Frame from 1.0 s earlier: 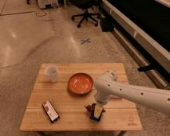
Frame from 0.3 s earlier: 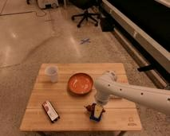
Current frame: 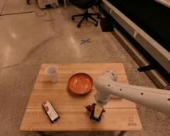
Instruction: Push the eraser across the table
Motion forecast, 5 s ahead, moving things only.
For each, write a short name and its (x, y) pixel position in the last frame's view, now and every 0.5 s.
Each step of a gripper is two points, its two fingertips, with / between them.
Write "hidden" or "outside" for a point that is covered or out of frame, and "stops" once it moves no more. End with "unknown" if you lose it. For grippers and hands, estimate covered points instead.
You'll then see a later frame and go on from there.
robot's right gripper: (96, 114)/(101, 98) (96, 114)/(101, 98) (96, 114)/(101, 98) (91, 110)/(94, 93) (76, 117)/(77, 96) (64, 129)/(65, 107) (60, 133)/(59, 111) (60, 131)/(60, 115) (60, 124)/(59, 121) (56, 126)/(56, 124) (54, 124)/(54, 122)

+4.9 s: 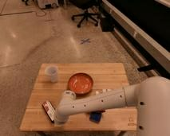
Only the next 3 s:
black eraser with white label: (51, 112) (49, 107) (46, 103) (44, 99) (42, 95) (41, 92) (40, 90)
robot's right gripper: (54, 125)/(54, 123) (51, 118)/(51, 117) (47, 113)/(47, 112) (45, 108)/(45, 107) (47, 101)/(46, 100) (47, 97)/(47, 96) (44, 94)/(44, 93)

